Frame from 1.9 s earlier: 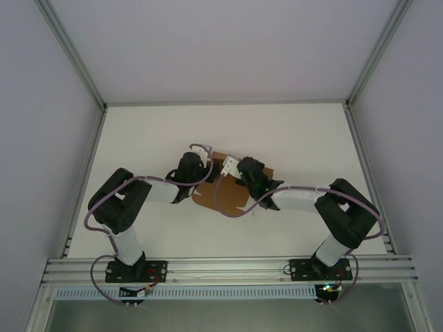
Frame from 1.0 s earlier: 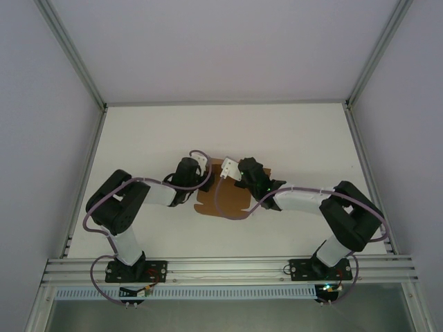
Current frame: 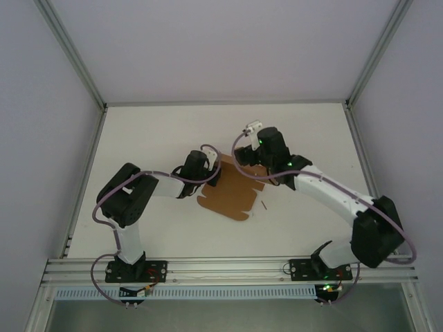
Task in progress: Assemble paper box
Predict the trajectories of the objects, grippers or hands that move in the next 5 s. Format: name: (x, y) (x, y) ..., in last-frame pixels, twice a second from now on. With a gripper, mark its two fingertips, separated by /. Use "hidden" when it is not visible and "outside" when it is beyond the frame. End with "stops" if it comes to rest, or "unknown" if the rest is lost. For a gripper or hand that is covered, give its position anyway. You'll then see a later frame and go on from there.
brown cardboard box: (235, 185) (237, 187) (236, 187) (235, 186) (235, 186) (236, 186) (236, 185) (237, 184) (237, 176) (231, 169) (229, 167)
robot's left gripper: (222, 168)/(222, 168) (222, 169)/(224, 170) (219, 161)/(225, 164) (222, 161)/(222, 161) (217, 161)/(223, 163) (222, 165)/(223, 165) (216, 163)/(223, 166) (224, 162)/(224, 162) (223, 155)/(224, 155) (214, 154)/(215, 154) (217, 151)/(217, 151)
robot's right gripper: (240, 147)/(259, 138) (235, 157)/(248, 150) (233, 157)/(246, 151) (234, 157)/(247, 152) (234, 158)/(248, 154) (234, 159)/(249, 155) (235, 160)/(249, 156) (234, 158)/(249, 155) (253, 151)/(274, 148) (271, 156)/(288, 152) (263, 153)/(263, 153)

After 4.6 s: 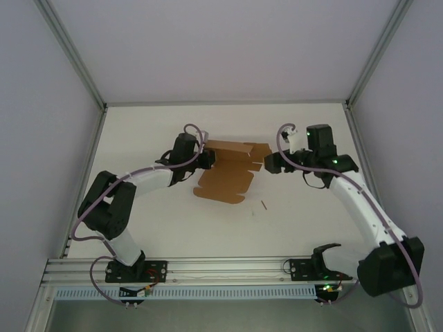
robot's left gripper: (216, 153)/(216, 153) (216, 150)/(216, 150) (212, 149)/(212, 149) (212, 153)/(212, 153) (211, 150)/(211, 150) (210, 149)/(210, 149) (207, 149)/(207, 149) (211, 149)/(212, 149) stops
robot's right gripper: (266, 158)/(281, 153) (261, 153)/(262, 153) (259, 151)/(259, 151) (257, 158)/(269, 154) (258, 144)/(281, 139) (244, 148)/(266, 144) (245, 138)/(267, 142) (270, 158)/(295, 162) (267, 159)/(291, 163) (255, 155)/(277, 158) (253, 149)/(277, 153)

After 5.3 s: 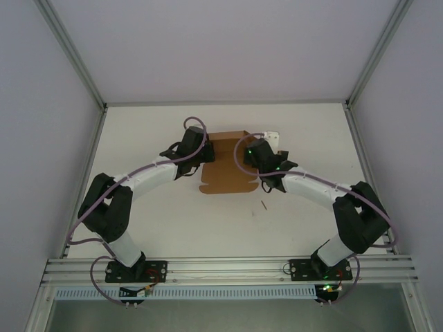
robot's right gripper: (254, 148)/(279, 151) (278, 146)/(305, 150) (273, 148)/(294, 145) (270, 146)/(275, 145) (269, 145)/(269, 145) (267, 144)/(271, 143) (289, 142)/(310, 142) (276, 143)/(294, 142) (263, 149)/(271, 147) (249, 153)/(257, 151) (245, 151)/(255, 148)

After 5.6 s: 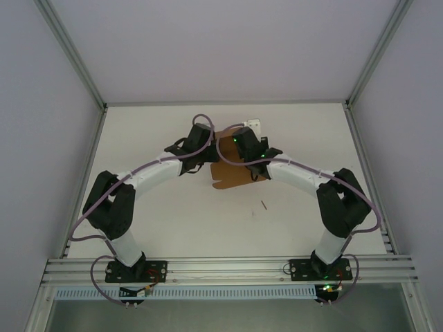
brown cardboard box: (237, 158) (236, 160) (235, 162) (235, 164) (236, 164) (237, 161) (237, 160) (237, 160) (236, 164) (241, 160) (248, 159)
robot's right gripper: (257, 138)/(257, 138) (252, 141)/(262, 140) (241, 144)/(262, 137) (290, 135)/(313, 136) (267, 154)/(277, 150) (253, 148)/(262, 144) (254, 137)/(255, 136) (254, 140)/(260, 138) (255, 150)/(263, 147) (262, 142)/(263, 142) (269, 136)/(270, 136)

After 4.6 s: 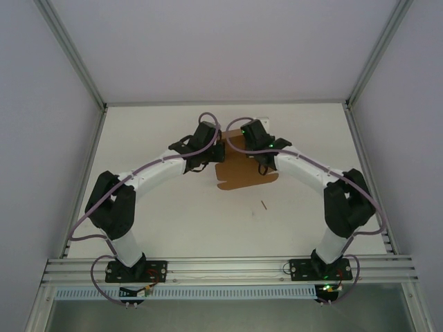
brown cardboard box: (243, 159) (249, 158) (243, 160) (236, 172) (223, 197) (223, 195) (224, 193) (224, 193) (224, 193) (224, 193) (220, 184)
robot's left gripper: (220, 148)/(220, 148) (225, 147)/(225, 147) (220, 149)/(221, 149) (222, 153)/(222, 153) (223, 180)/(223, 180) (223, 180)/(223, 180) (223, 172)/(225, 181) (228, 158)/(233, 181) (164, 123)/(190, 130) (152, 152)/(177, 151) (153, 152)/(178, 150)
robot's right gripper: (263, 140)/(264, 140) (270, 138)/(270, 138) (256, 139)/(271, 140) (256, 137)/(281, 136) (279, 146)/(306, 150) (286, 150)/(313, 155) (288, 154)/(314, 160) (285, 154)/(311, 159) (256, 162)/(277, 156) (226, 174)/(231, 161) (226, 175)/(227, 172)

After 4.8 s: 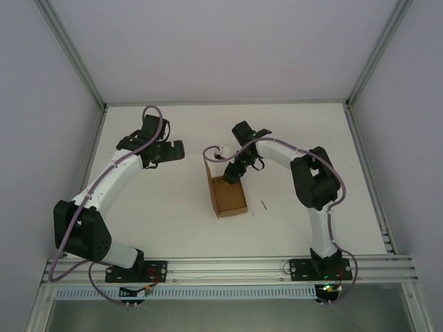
brown cardboard box: (224, 193) (213, 171) (225, 166) (225, 166) (226, 166) (226, 167) (228, 170) (230, 161) (231, 152) stops
robot's left gripper: (153, 152)/(178, 150) (151, 151)/(176, 149) (150, 149)/(175, 147) (176, 143)/(197, 152) (200, 137)/(208, 150) (204, 145)/(208, 154) (209, 150)/(210, 154) (211, 147)/(211, 147) (214, 133)/(214, 133) (217, 133)/(217, 133) (217, 136)/(217, 136)
robot's right gripper: (225, 179)/(229, 169) (232, 168)/(232, 168) (244, 177)/(248, 177) (237, 163)/(262, 159) (240, 149)/(251, 138) (245, 154)/(250, 148) (249, 156)/(252, 152) (253, 151)/(253, 150) (254, 134)/(255, 134) stops

